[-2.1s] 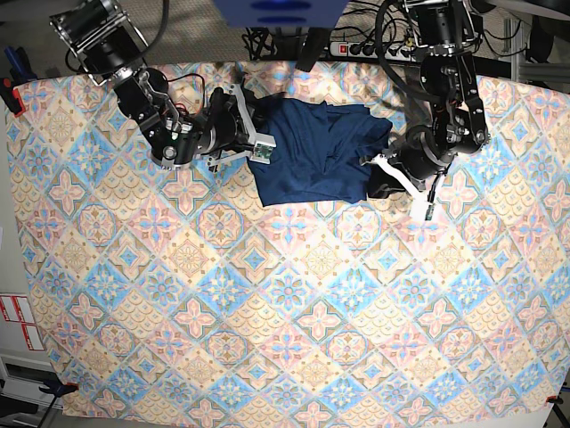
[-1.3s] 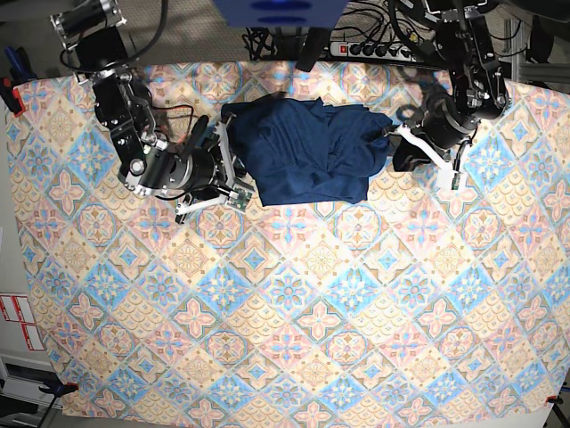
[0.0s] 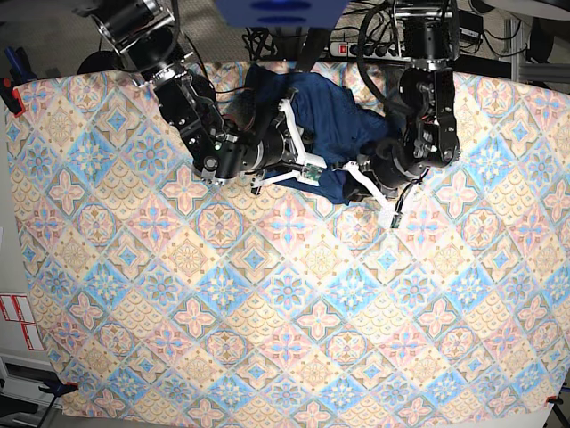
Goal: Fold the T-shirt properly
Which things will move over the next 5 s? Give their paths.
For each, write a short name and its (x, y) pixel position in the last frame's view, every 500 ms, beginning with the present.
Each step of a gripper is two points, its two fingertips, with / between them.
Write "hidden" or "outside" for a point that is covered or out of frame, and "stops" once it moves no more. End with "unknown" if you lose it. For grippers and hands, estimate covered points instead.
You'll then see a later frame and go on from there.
navy blue T-shirt: (313, 135) (313, 135) (313, 135) (318, 154) (323, 169) stops
robot's left gripper: (346, 193)/(345, 193) (356, 154)/(355, 154) (351, 121)/(350, 120) (345, 156)/(345, 156) (348, 214)/(348, 214) (351, 194)/(351, 193) (353, 149)/(353, 149) (362, 151)/(362, 151) (382, 162)/(382, 162) (383, 169)/(383, 169) (383, 169)/(383, 168)
robot's right gripper: (297, 132)/(295, 138) (263, 179)/(259, 184) (256, 171)/(253, 174) (261, 151)/(258, 156) (244, 130)/(241, 135) (226, 158)/(222, 163) (245, 199)/(241, 203) (261, 217)/(250, 226) (286, 220)/(276, 229) (299, 212)/(288, 220) (299, 214)/(288, 221)

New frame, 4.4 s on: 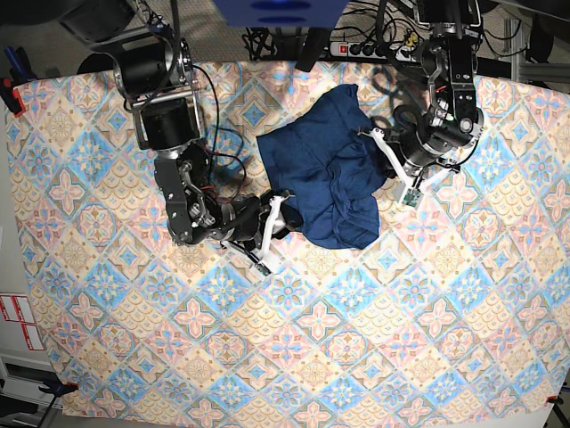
robot's right gripper: (294, 211)/(283, 218) (300, 215)/(289, 223) (301, 214)/(288, 222) (311, 219)/(298, 227) (308, 219)/(295, 227) (308, 213)/(295, 221) (305, 200)/(294, 207) (285, 216)/(284, 217) (270, 228)/(260, 232) (300, 223)/(283, 230) (309, 213)/(292, 219)

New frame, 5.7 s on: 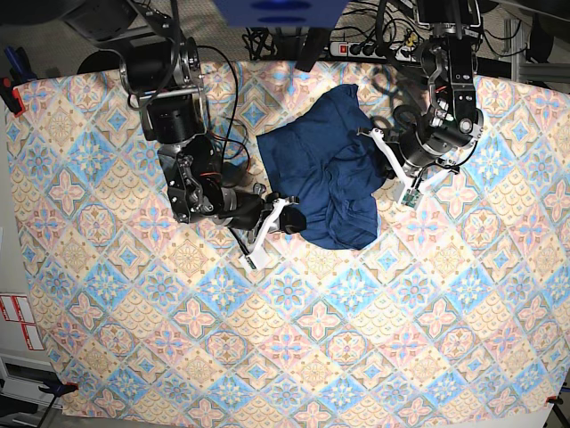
navy blue T-shirt: (326, 169) (314, 178) (314, 177) (314, 177) (314, 177) (314, 177) (314, 176) (314, 175) (314, 174) (318, 175) (324, 177)
robot's left gripper: (383, 170)/(383, 170) (407, 186)/(407, 186) (405, 220)/(405, 220) (358, 229)/(344, 223) (349, 214)/(349, 214) (395, 215)/(394, 215) (360, 225)/(340, 215) (369, 213)/(336, 197) (340, 209)/(328, 202) (362, 207)/(361, 207) (393, 205)/(392, 204)
robot's right gripper: (302, 214)/(301, 214) (260, 229)/(260, 229) (258, 219)/(257, 219) (260, 216)/(259, 216) (259, 213)/(258, 214) (259, 214)/(258, 214) (260, 214)/(259, 214) (259, 209)/(258, 209) stops

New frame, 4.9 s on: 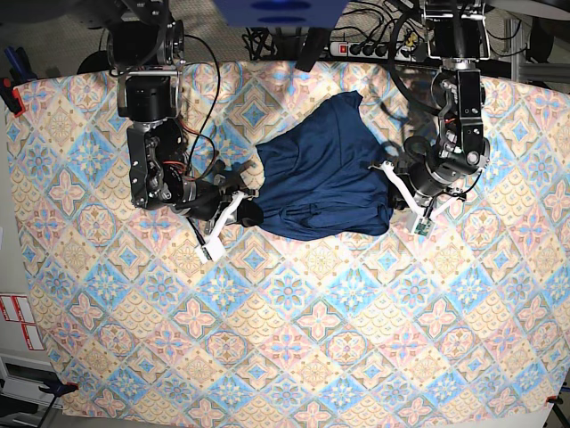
navy blue T-shirt: (324, 177) (323, 177) (323, 177) (324, 177) (323, 177) (320, 179) (314, 186) (307, 193) (306, 196) (304, 196) (311, 189)
robot's left gripper: (392, 202)/(391, 202) (380, 216)/(376, 215) (419, 206)/(406, 206) (379, 194)/(375, 193) (363, 173)/(360, 172) (362, 164)/(358, 162) (343, 208)/(339, 206) (366, 216)/(362, 215) (449, 203)/(445, 203) stops
robot's right gripper: (259, 208)/(258, 209) (260, 209)/(257, 210) (264, 215)/(254, 218) (300, 189)/(295, 194) (299, 221)/(293, 224) (286, 257)/(280, 260) (248, 219)/(242, 221) (281, 200)/(276, 205) (370, 154)/(366, 161) (339, 163)/(336, 166) (280, 178)/(278, 180)

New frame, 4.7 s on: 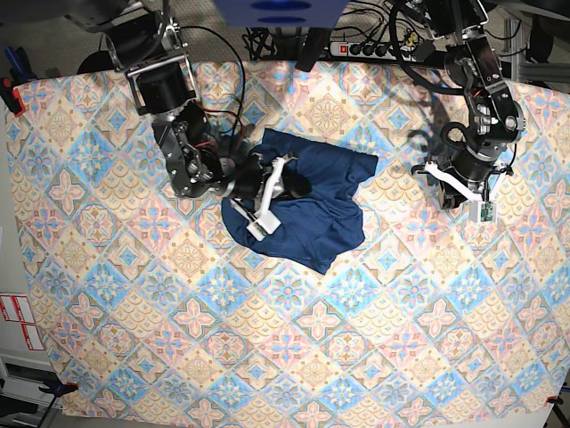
navy blue T-shirt: (303, 195) (318, 183) (331, 174) (331, 175) (325, 177) (314, 180) (303, 178) (303, 178) (302, 179) (300, 179) (269, 185)
robot's left gripper: (444, 202)/(440, 202) (444, 204)/(440, 204) (444, 202)/(440, 202) (444, 203)/(440, 203) (443, 203)/(440, 203) (444, 204)/(440, 204) (403, 204)/(399, 204) (358, 207)/(354, 206) (359, 176)/(355, 175) (371, 158)/(368, 157) (319, 183)/(315, 182)
robot's right gripper: (304, 177)/(301, 179) (292, 172)/(289, 173) (336, 148)/(334, 151) (326, 145)/(323, 147) (301, 152)/(299, 154) (262, 168)/(260, 171) (252, 171)/(250, 174) (244, 193)/(241, 196) (240, 194)/(237, 196) (239, 194)/(236, 196) (184, 193)/(181, 194)

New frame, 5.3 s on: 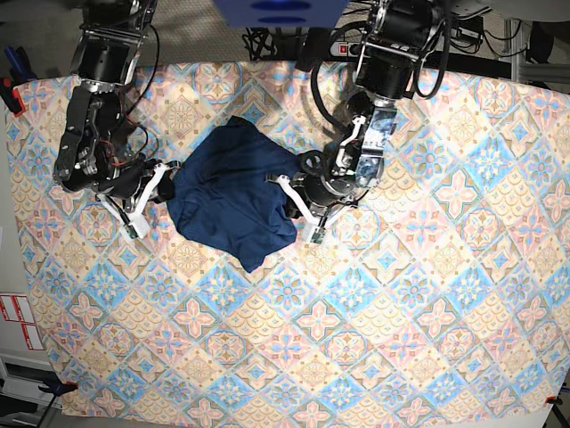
navy blue T-shirt: (235, 192) (210, 187) (210, 186) (210, 186) (212, 186) (212, 186) (207, 189) (181, 203) (158, 217) (148, 221) (136, 225)
robot's left gripper: (274, 193)/(271, 192) (245, 178)/(242, 177) (242, 167)/(239, 166) (306, 148)/(305, 148) (340, 173)/(339, 173) (340, 174)/(339, 174) (371, 196)/(370, 196) (374, 198)/(373, 198) (374, 199)/(373, 199) (373, 198)/(372, 198) (376, 184)/(375, 184)
robot's right gripper: (169, 185)/(166, 186) (157, 183)/(153, 184) (186, 182)/(183, 183) (224, 165)/(221, 167) (265, 130)/(263, 133) (271, 130)/(269, 133) (276, 126)/(274, 129) (236, 150)/(234, 151) (197, 163)/(194, 164) (183, 170)/(180, 172) (155, 168)/(152, 171)

